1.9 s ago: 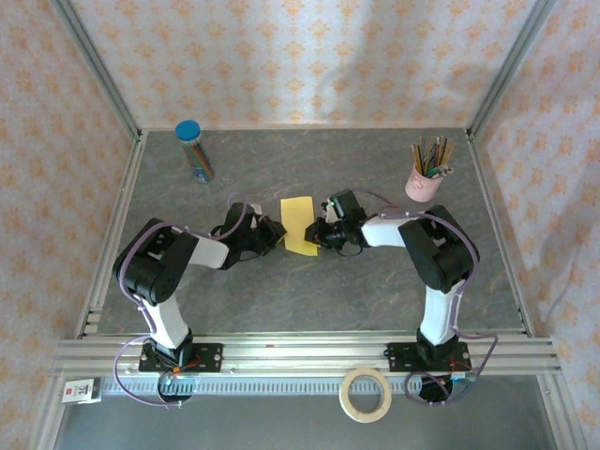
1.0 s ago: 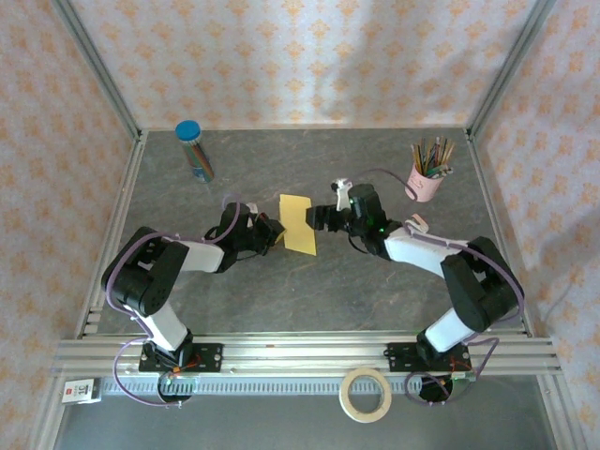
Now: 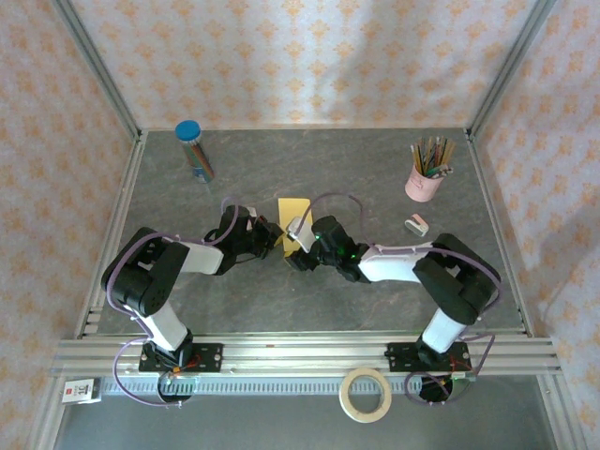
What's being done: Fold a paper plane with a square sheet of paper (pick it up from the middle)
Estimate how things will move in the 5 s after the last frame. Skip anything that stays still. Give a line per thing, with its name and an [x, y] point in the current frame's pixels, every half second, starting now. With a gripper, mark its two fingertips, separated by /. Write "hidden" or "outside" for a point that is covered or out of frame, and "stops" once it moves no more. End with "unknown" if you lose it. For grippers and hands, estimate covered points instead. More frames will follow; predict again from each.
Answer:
yellow folded paper: [296, 227] [296, 227] [295, 227] [296, 228] [293, 231] [292, 238] stops
robot's left gripper: [284, 232]/[284, 232] [284, 232]/[284, 232] [284, 233]/[284, 233] [286, 234]/[286, 234] [273, 227]/[278, 219] [285, 214]/[288, 210] [292, 224]/[292, 223] stops
robot's right gripper: [288, 254]/[298, 238] [294, 253]/[302, 242] [292, 252]/[299, 242] [289, 249]/[293, 244] [288, 251]/[289, 251] [289, 259]/[289, 259] [293, 257]/[293, 257] [300, 248]/[300, 248] stops

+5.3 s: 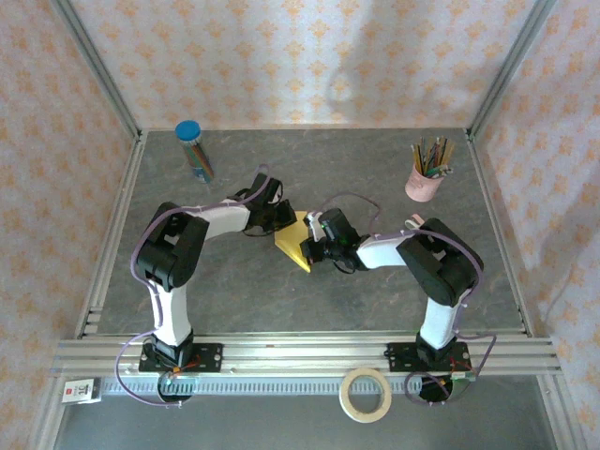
robot's left gripper: [292, 221]/[294, 220] [279, 229]/[285, 225] [288, 238]/[291, 235] [289, 242]/[291, 239] [290, 244]/[292, 242] [289, 245]/[291, 243] stops

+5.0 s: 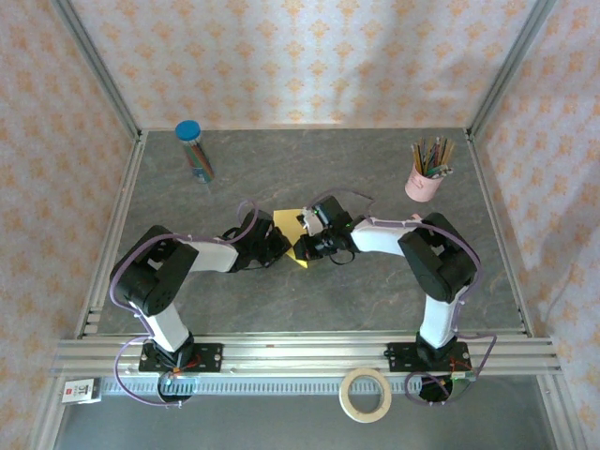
robot's right gripper: [294, 255]/[295, 255] [296, 259]/[297, 259] [296, 259]/[297, 259] [296, 259]/[297, 259] [293, 254]/[294, 254] [294, 257]/[294, 257] [305, 268]/[306, 268] [303, 253]/[305, 253] [301, 256]/[302, 256] [306, 256]/[307, 256] [308, 255]/[308, 255]

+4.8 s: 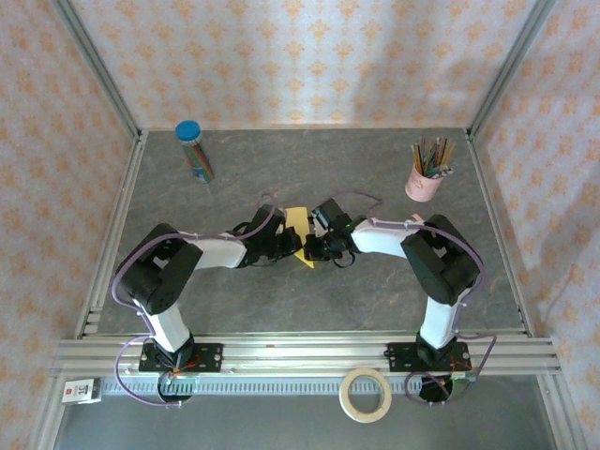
robot's left gripper: [300, 245]/[300, 245] [292, 242]/[293, 242] [278, 234]/[280, 233] [265, 218]/[270, 215] [269, 239]/[281, 229] [273, 243]/[284, 232] [277, 245]/[284, 237] stops
robot's right gripper: [307, 256]/[308, 256] [310, 254]/[310, 254] [310, 253]/[310, 253] [308, 252]/[309, 252] [300, 237]/[305, 238] [303, 244]/[309, 245] stops

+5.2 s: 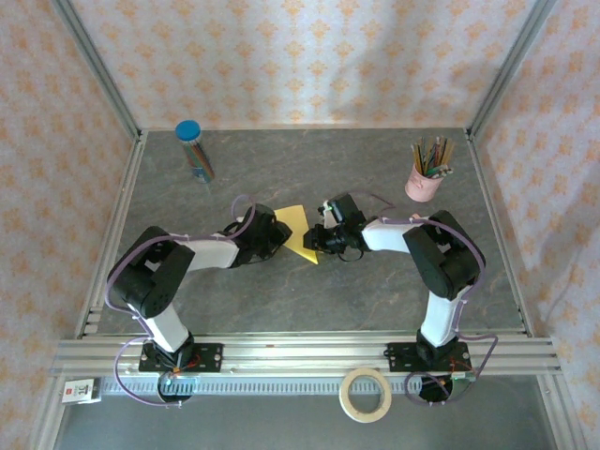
robot's left gripper: [280, 242]/[288, 233] [275, 244]/[283, 235] [279, 241]/[287, 233] [283, 238]/[290, 231] [276, 241]/[285, 233] [278, 243]/[286, 235] [280, 244]/[288, 235] [285, 237]/[293, 229] [289, 232]/[296, 226] stops

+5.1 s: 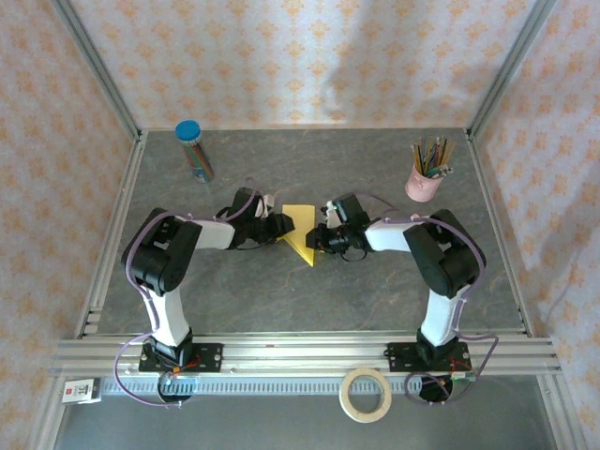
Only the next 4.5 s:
yellow folded paper: [299, 231] [300, 231] [292, 227] [286, 230] [283, 231] stops
robot's left gripper: [289, 232]/[295, 228] [293, 231]/[295, 230] [286, 226]/[286, 226] [280, 227]/[280, 227] [283, 229]/[283, 229] [284, 228]/[284, 228] [284, 229]/[284, 229] [275, 230]/[280, 223] [250, 220]/[257, 209] [250, 229]/[257, 218]
robot's right gripper: [306, 245]/[310, 246] [306, 245]/[310, 246] [304, 224]/[319, 225] [303, 229]/[317, 222] [295, 246]/[303, 238] [295, 250]/[302, 243] [294, 245]/[299, 241] [295, 244]/[297, 242] [294, 254]/[295, 253] [295, 250]/[295, 249]

